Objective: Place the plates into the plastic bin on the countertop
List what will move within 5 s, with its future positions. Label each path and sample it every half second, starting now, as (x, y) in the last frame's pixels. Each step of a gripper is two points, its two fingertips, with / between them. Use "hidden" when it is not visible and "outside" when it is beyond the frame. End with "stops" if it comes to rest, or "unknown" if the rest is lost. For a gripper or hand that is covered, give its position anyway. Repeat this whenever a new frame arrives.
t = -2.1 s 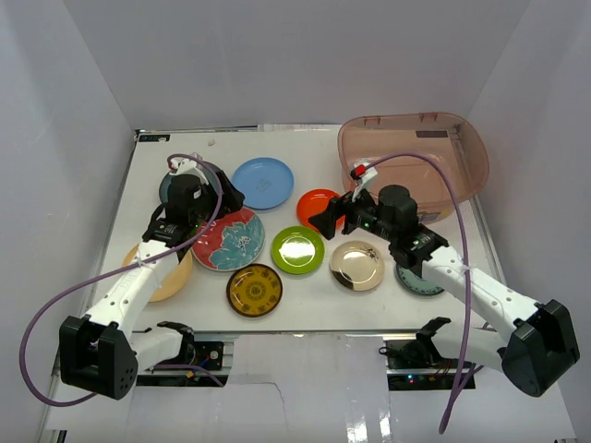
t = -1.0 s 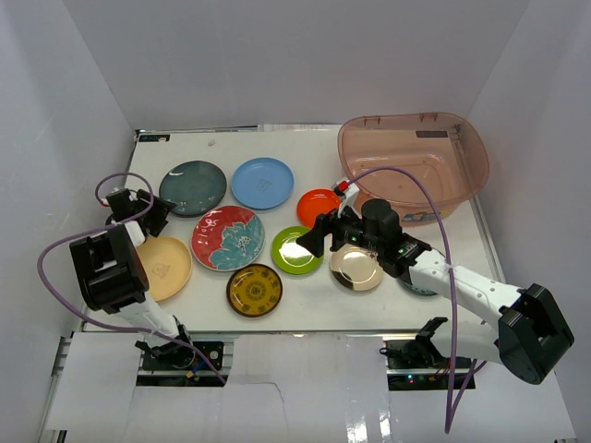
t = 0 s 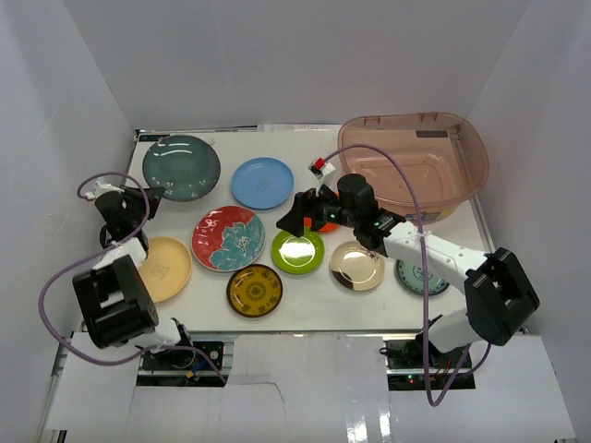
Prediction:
large dark teal plate: (181, 168) (245, 193) (282, 185) (369, 148) (399, 165) (398, 180) stops
red plate with teal flower: (228, 238) (228, 238) (228, 238) (228, 238) (228, 238) (228, 238) (228, 238) (228, 238) (226, 240) (250, 211) (335, 151)
robot's left gripper: (162, 188)/(162, 188) (216, 206)/(216, 206) (232, 208)/(232, 208) (263, 210)/(275, 215) (255, 214)/(274, 223) (250, 215)/(271, 222) (226, 201)/(252, 205) (209, 197)/(237, 195) (210, 198)/(238, 196) (201, 196)/(230, 193) (202, 196)/(231, 194)
robot's right gripper: (277, 223)/(294, 212) (273, 184)/(292, 179) (289, 186)/(290, 186) (392, 149)/(393, 150) (420, 170)/(420, 171) (416, 153)/(441, 164) (305, 184)/(313, 183) (256, 226)/(271, 223) (249, 229)/(253, 230) (253, 217)/(254, 217) (391, 136)/(392, 136)

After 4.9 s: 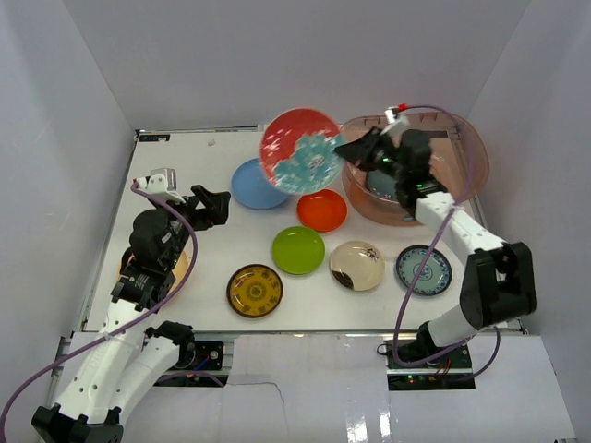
red plate with teal flower: (302, 151) (412, 155) (400, 178) stops
pale yellow plate: (153, 270) (153, 270) (153, 270) (153, 270) (153, 270) (157, 271) (170, 273) (260, 174) (404, 147) (405, 175) (404, 178)
robot's left gripper: (199, 196)/(228, 192) (211, 198)/(239, 198) (214, 199)/(241, 199) (214, 199)/(242, 199) (185, 174)/(213, 170) (179, 174)/(207, 168) (172, 181)/(205, 175) (182, 173)/(215, 164) (217, 197)/(242, 186) (226, 196)/(245, 185) (235, 192)/(235, 192)
robot's right gripper: (336, 149)/(336, 149) (435, 166)/(435, 166) (421, 167)/(436, 181) (394, 152)/(417, 162) (216, 239)/(233, 232) (182, 268)/(198, 254) (193, 251)/(193, 251) (288, 163)/(289, 163) (449, 149)/(449, 149) (424, 164)/(441, 173) (398, 169)/(415, 175)

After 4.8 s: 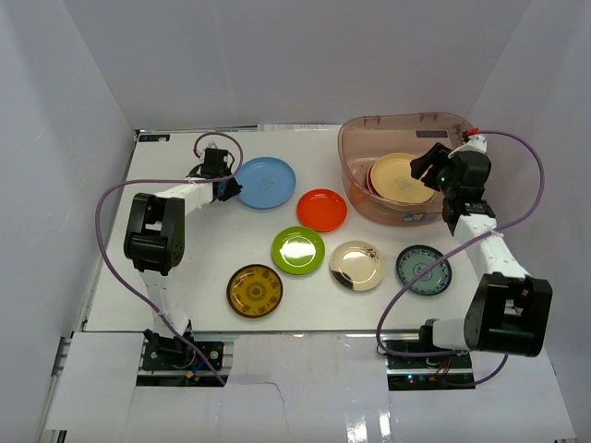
light blue plate: (264, 183) (275, 152) (370, 133) (392, 148) (395, 155) (401, 156) (405, 166) (404, 176) stops
robot's left gripper: (235, 192)/(236, 191) (233, 173)/(233, 173) (332, 130)/(332, 130) (355, 148)/(355, 148) (357, 147)/(357, 147) (294, 174)/(325, 178) (215, 250)/(244, 243) (211, 291)/(234, 278) (226, 303)/(237, 295) (230, 299)/(235, 295) (235, 297)/(236, 296)
robot's right gripper: (412, 162)/(428, 169) (377, 183)/(390, 185) (393, 149)/(401, 146) (421, 152)/(455, 158) (428, 166)/(437, 168) (434, 164)/(434, 164) (427, 162)/(444, 171) (347, 206)/(357, 204) (366, 259)/(385, 262) (373, 270)/(388, 273) (380, 266)/(381, 266)

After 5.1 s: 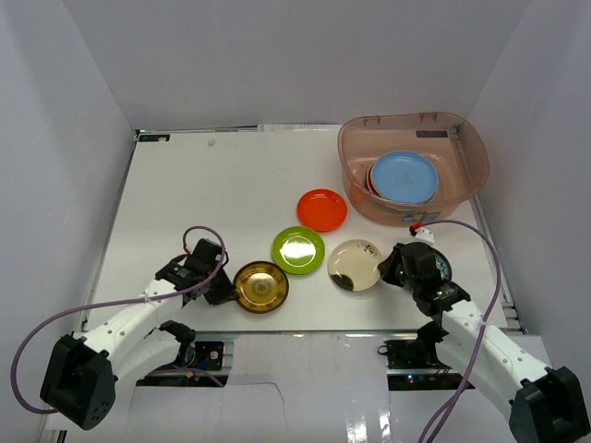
cream plate with dark patch: (355, 265) (363, 179) (397, 170) (397, 180) (397, 181) (397, 181) hidden hidden hidden hidden hidden
brown-rimmed yellow patterned plate: (260, 287) (262, 270) (279, 241) (318, 176) (377, 163) (401, 170) (399, 180) stops
small blue-patterned plate: (424, 269) (424, 269) (424, 269) (424, 269) (424, 269) (424, 269) (424, 269) (424, 269) (422, 271) (413, 277) (368, 259)
robot's left gripper: (235, 296)/(236, 296) (237, 276)/(238, 276) (250, 249)/(251, 249) (288, 173)/(289, 172) (370, 148)/(371, 148) (374, 160)/(391, 156) (331, 154)/(358, 153) (252, 261)/(278, 257) (259, 260)/(282, 257) (262, 256)/(279, 254) (265, 253)/(272, 252)
robot's right gripper: (380, 265)/(381, 266) (390, 186)/(390, 186) (422, 168)/(422, 168) (412, 155)/(427, 162) (440, 128)/(440, 128) (429, 148)/(431, 149) (385, 186)/(391, 186) (367, 255)/(395, 257) (384, 269)/(408, 272) (392, 272)/(393, 272) (355, 255)/(355, 255)

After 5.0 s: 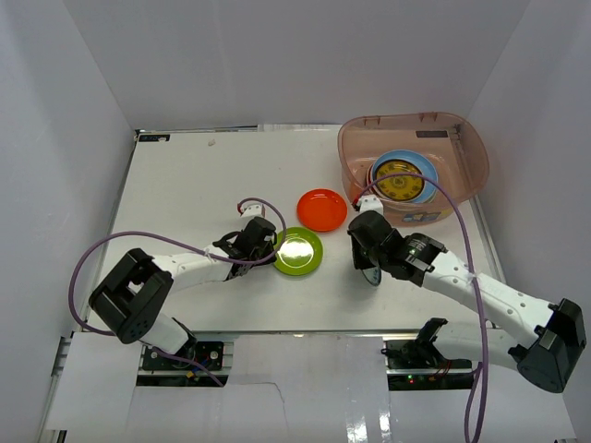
small blue-patterned plate: (368, 259) hidden (382, 157) (389, 171) (392, 177) (392, 177) (392, 177) hidden hidden hidden hidden
lime green plate: (296, 251) (296, 252) (298, 251) (294, 251) (314, 217) (378, 163) (394, 172) stops
orange plate: (321, 210) (321, 210) (321, 210) (321, 210) hidden (321, 210) (321, 210) (321, 210) (321, 210) (318, 212) (298, 188)
robot's left gripper: (265, 253)/(272, 252) (266, 252)/(273, 251) (272, 247)/(274, 247) (269, 247)/(271, 247) (285, 212)/(287, 212) (358, 147)/(359, 147) (368, 155)/(390, 152) (297, 134)/(328, 137) (236, 233)/(266, 237) (235, 227)/(265, 233) (222, 221)/(253, 225)
robot's right gripper: (355, 254)/(355, 254) (343, 178)/(343, 178) (390, 154)/(390, 154) (371, 163)/(392, 159) (399, 162)/(399, 162) (406, 181)/(406, 181) (402, 187)/(403, 187) (344, 229)/(365, 229) (337, 239)/(353, 250) (331, 223)/(331, 223) (323, 197)/(324, 197)

